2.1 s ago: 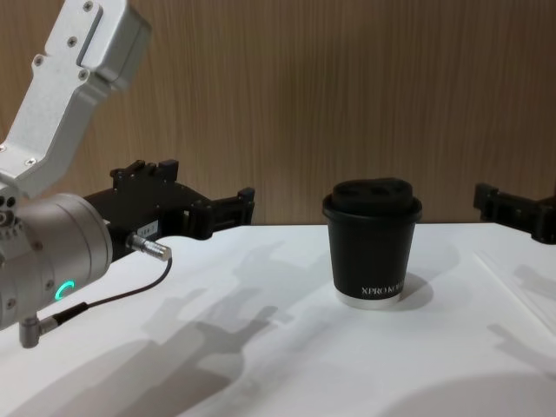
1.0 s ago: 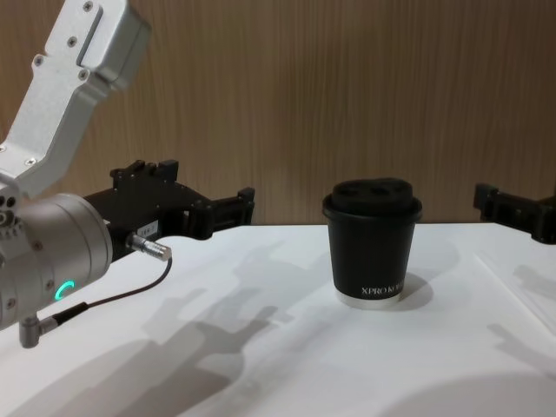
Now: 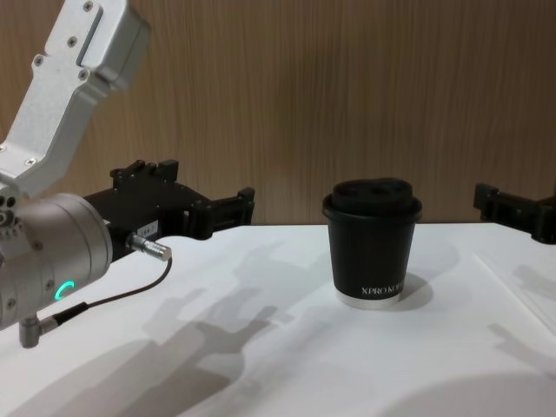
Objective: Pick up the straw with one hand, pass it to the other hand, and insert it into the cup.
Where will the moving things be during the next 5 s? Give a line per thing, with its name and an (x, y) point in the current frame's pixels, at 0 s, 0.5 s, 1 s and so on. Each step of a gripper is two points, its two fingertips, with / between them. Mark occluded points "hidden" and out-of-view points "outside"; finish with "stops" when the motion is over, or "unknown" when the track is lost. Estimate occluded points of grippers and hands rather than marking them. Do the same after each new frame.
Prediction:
right gripper: (480, 195)/(554, 193) (480, 200)/(554, 197) (475, 222)/(554, 220) (480, 245)/(554, 242) (486, 265)/(554, 262) (495, 278)/(554, 275) (503, 292)/(554, 288) (508, 302)/(554, 298) (510, 308)/(554, 303) (509, 310)/(554, 306) (508, 314)/(554, 308)

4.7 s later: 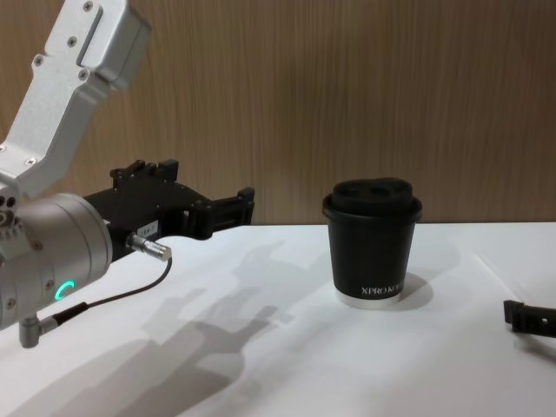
white straw: (524, 299) (524, 299) (524, 299) (524, 299) (509, 295) (506, 295) (503, 271) (497, 211) (477, 151) (454, 98) (431, 67)
right gripper: (509, 312)/(554, 307) (507, 315)/(554, 310) (506, 318)/(554, 312) (516, 317)/(554, 311) (534, 316)/(550, 312) (539, 315)/(547, 313) (536, 293)/(543, 290) (535, 234)/(542, 231) (527, 176)/(533, 171) (516, 124)/(521, 118) (497, 92)/(501, 84)

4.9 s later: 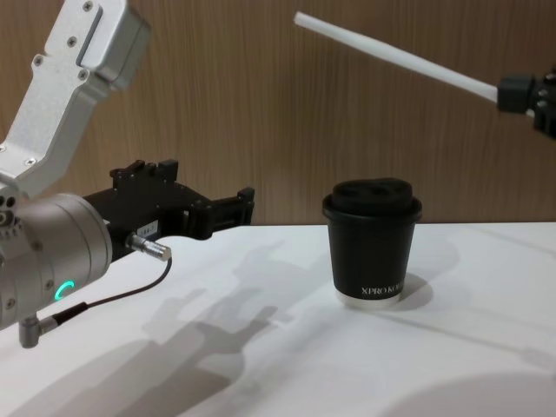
white straw: (434, 70) (423, 51) (413, 32) (406, 21) stops
left gripper: (249, 200)/(173, 169) (255, 181)/(178, 155) (260, 163)/(184, 141) (275, 130)/(198, 116) (303, 76)/(227, 77) (332, 22)/(256, 37) (333, 0)/(270, 12) (313, 0)/(273, 11) (309, 0)/(287, 20) (318, 0)/(300, 19) (325, 0)/(311, 10)
right gripper: (500, 96)/(505, 89) (481, 76)/(486, 68) (462, 56)/(467, 47) (451, 43)/(455, 34) stops

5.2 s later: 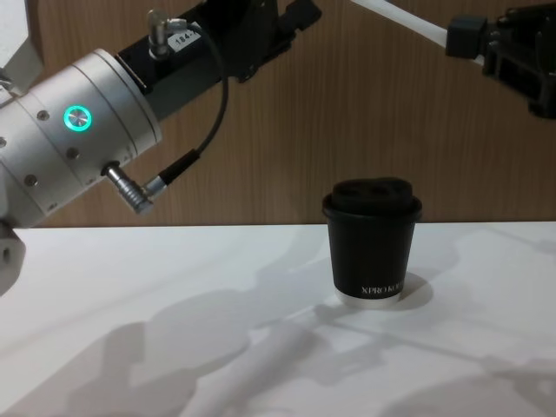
white straw: (405, 19) (403, 20) (400, 24) (399, 26) (395, 48) (394, 77) (379, 66) (365, 54) (351, 43) (347, 44) (344, 52)
left gripper: (328, 0)/(315, 6) (328, 0)/(321, 0) (326, 0)/(323, 0) (325, 0)/(322, 0) (326, 0)/(323, 0) (345, 0)/(341, 2) stops
right gripper: (449, 42)/(453, 32) (449, 42)/(453, 32) (449, 42)/(453, 32) (447, 42)/(453, 32) (428, 53)/(453, 19) (420, 69)/(464, 8) stops

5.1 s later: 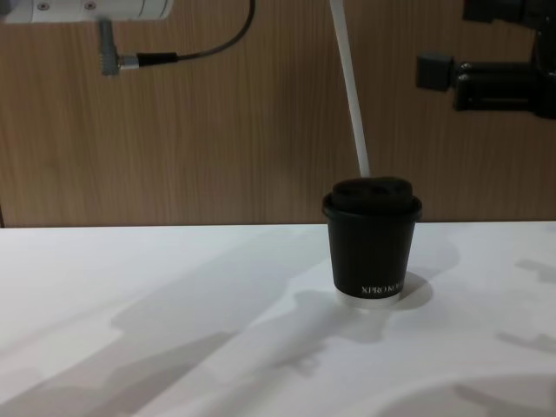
white straw: (344, 54) (341, 58) (338, 61) (334, 69) (334, 88) (337, 114) (335, 145) (337, 158) (339, 172) (341, 185) (341, 185)
left gripper: (347, 0)/(342, 0) (347, 0)/(342, 0) (347, 0)/(342, 0) (347, 2)/(341, 2) (347, 15)/(341, 15) (349, 50)/(344, 49) (348, 85)/(343, 83) (358, 90)/(332, 88) (367, 95)/(322, 93) (376, 100)/(311, 97) (365, 108)/(300, 104)
right gripper: (419, 71)/(466, 6) (419, 71)/(466, 6) (419, 71)/(466, 6) (419, 71)/(466, 6) (419, 71)/(466, 6) (419, 71)/(466, 6) (419, 71)/(466, 6) (420, 49)/(471, 4) (421, 27)/(477, 2) (422, 4)/(482, 0) (423, 7)/(489, 0)

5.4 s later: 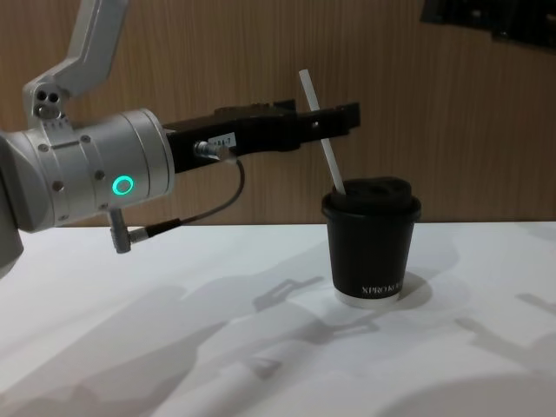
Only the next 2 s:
left gripper: (356, 115)/(291, 109) (349, 120)/(284, 116) stops
right gripper: (424, 9)/(495, 0) (418, 21)/(491, 17) (416, 25)/(489, 23) stops

